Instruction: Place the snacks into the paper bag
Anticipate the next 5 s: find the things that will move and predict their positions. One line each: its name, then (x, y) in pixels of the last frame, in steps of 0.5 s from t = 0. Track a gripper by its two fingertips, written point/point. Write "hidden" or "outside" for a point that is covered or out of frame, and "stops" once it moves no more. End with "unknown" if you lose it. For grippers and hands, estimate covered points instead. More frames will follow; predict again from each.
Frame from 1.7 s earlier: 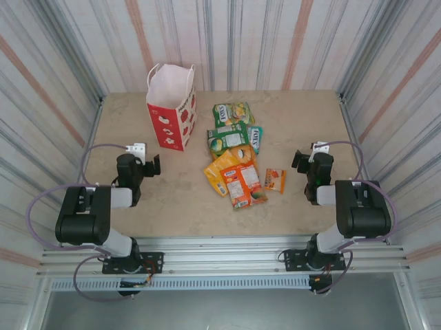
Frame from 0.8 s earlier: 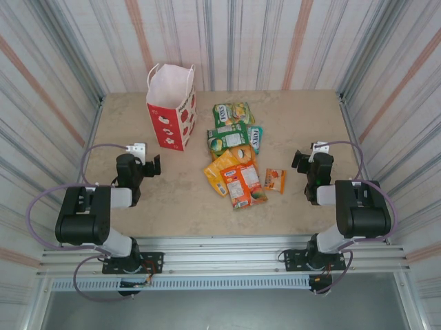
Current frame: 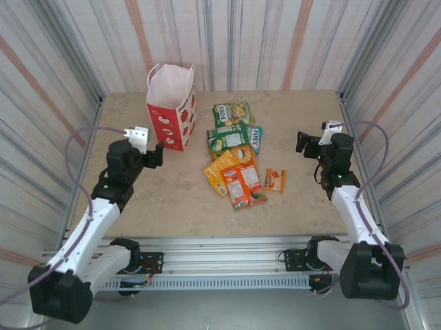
red and white paper bag: (172, 108) (172, 108) (172, 108) (172, 108) (169, 116) (161, 137) (158, 149) stops
robot's left gripper: (140, 139)/(163, 142) (159, 116)/(177, 121) (170, 106)/(186, 110) (177, 101)/(191, 105) (182, 106)/(183, 106) (169, 126)/(169, 126) (169, 151)/(171, 151) (161, 149)/(176, 152) stops
robot's right gripper: (299, 133)/(323, 136) (282, 129)/(305, 131) (270, 137)/(292, 140) (267, 137)/(288, 140) (266, 137)/(287, 140) (257, 143)/(277, 145) (249, 152)/(269, 153) (250, 163)/(268, 163) (246, 178)/(263, 175) (242, 181)/(258, 178) (244, 175)/(254, 175)

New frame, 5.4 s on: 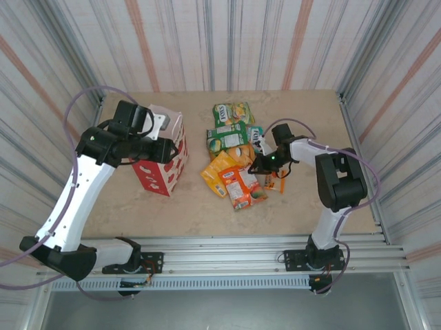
red-orange and white snack packet: (243, 187) (246, 188) (247, 193) (247, 193) (247, 193) (247, 194) (253, 176) (247, 165) (233, 162) (218, 159) (204, 143)
orange Krax snack bag: (234, 157) (242, 159) (247, 162) stops
robot's left gripper: (162, 150)/(177, 153) (160, 145)/(175, 148) (161, 146)/(176, 149) (162, 149)/(177, 152) (163, 151)/(178, 154) (164, 150)/(179, 153) (166, 146)/(180, 149) (177, 139)/(189, 146) (198, 149)/(207, 161) (206, 150)/(213, 162) (204, 149)/(204, 149)
robot's right gripper: (249, 172)/(250, 172) (254, 162)/(257, 162) (261, 173)/(270, 174) (263, 181)/(272, 182) (245, 176)/(255, 175) (244, 178)/(249, 178) (251, 166)/(251, 166) (247, 148)/(247, 148) (231, 143)/(231, 143) (221, 146)/(221, 146) (224, 139)/(230, 131)

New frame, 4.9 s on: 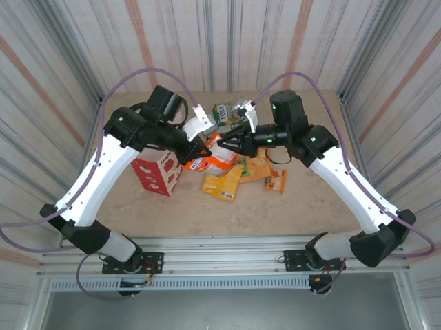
red-orange and white snack packet: (212, 157) (181, 106) (156, 93) (155, 130) hidden (150, 164) stops
yellow snack packet: (222, 180) (222, 180) (222, 180) (222, 180) (222, 180) (222, 180) (222, 180) (221, 180) (223, 173) (224, 156) (213, 139)
robot's left gripper: (209, 154)/(209, 154) (173, 107)/(173, 107) (148, 96)/(149, 96) (146, 132)/(146, 132) (143, 128)/(157, 131) (158, 120)/(171, 124) (164, 122)/(176, 126) (164, 124)/(176, 128) (166, 124)/(177, 128) (174, 128)/(184, 134) (181, 128)/(189, 135)
robot's right gripper: (219, 144)/(222, 140) (238, 134)/(248, 127) (233, 141)/(243, 136) (231, 151)/(240, 148) (233, 153)/(244, 151) (249, 168)/(261, 170) (235, 182)/(243, 186) (228, 182)/(235, 186) (232, 178)/(233, 178) (242, 153)/(242, 153) (230, 127)/(230, 126)

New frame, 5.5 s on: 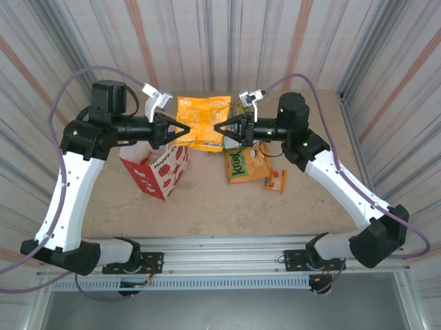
red and white paper bag: (156, 155) (156, 155) (156, 155) (156, 155) (156, 155) (157, 156) (165, 143) (171, 140) (175, 140) stops
red-orange and white snack packet: (150, 164) (150, 164) (150, 164) (150, 164) (150, 164) (150, 164) (161, 152) hidden hidden hidden hidden
yellow snack packet: (202, 123) (174, 97) (157, 112) (156, 140) (160, 158) (160, 158) hidden hidden (177, 142) stops
robot's left gripper: (187, 129)/(188, 130) (163, 104)/(164, 105) (147, 120)/(148, 121) (148, 134)/(162, 140) (164, 138)/(177, 143) (176, 142)/(181, 144) (179, 124)/(180, 124) (173, 120)/(187, 123) (166, 130)/(181, 134) (175, 141)/(187, 145) (176, 139)/(188, 143)
robot's right gripper: (215, 129)/(216, 128) (225, 122)/(231, 120) (234, 142)/(243, 143) (240, 151)/(249, 152) (240, 154)/(250, 156) (240, 156)/(250, 158) (243, 152)/(252, 154) (252, 148)/(261, 151) (271, 165)/(280, 170) (263, 152)/(273, 157) (255, 157)/(258, 158)

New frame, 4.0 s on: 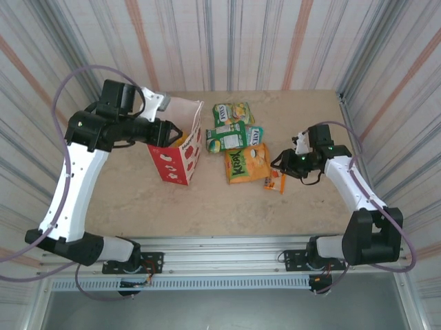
orange Krax snack bag: (247, 164) (249, 163) (251, 163) (254, 151) (246, 131) (230, 121) (210, 110) (192, 110) (174, 118) (172, 124) (173, 129)
robot's left gripper: (167, 131)/(181, 135) (175, 141)/(187, 145) (176, 139)/(188, 143) (180, 138)/(191, 143) (194, 133)/(203, 138) (210, 127)/(217, 132) (210, 127)/(211, 128) (156, 92)/(158, 92) (160, 119)/(162, 119) (156, 111)/(170, 115) (157, 119)/(172, 123)
robot's right gripper: (271, 165)/(280, 170) (263, 151)/(273, 157) (255, 157)/(258, 158) (262, 142)/(262, 142) (262, 120)/(262, 120) (250, 119)/(250, 119) (246, 118)/(249, 115) (249, 121)/(256, 120) (249, 133)/(257, 133) (249, 136)/(259, 137) (245, 146)/(255, 149)

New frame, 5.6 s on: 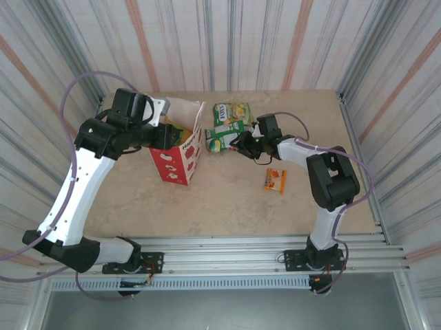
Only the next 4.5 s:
dark green Fox's candy packet: (226, 136) (225, 135) (225, 134) (235, 135) (252, 137) (256, 144) (255, 151) (256, 152) (252, 150) (241, 137)
robot's left gripper: (164, 135)/(178, 137) (164, 133)/(178, 135) (162, 132)/(177, 134) (171, 128)/(184, 131) (191, 132)/(201, 143) (220, 136)/(224, 155) (236, 131)/(239, 151) (229, 116)/(233, 137) (247, 133)/(245, 147) (236, 133)/(236, 135)
robot's right gripper: (231, 144)/(238, 150) (231, 143)/(236, 149) (231, 139)/(231, 140) (238, 135)/(238, 135) (259, 143)/(259, 143) (267, 157)/(267, 157) (265, 161)/(265, 161) (265, 162)/(265, 162) (264, 161)/(264, 161) (264, 150)/(268, 140)

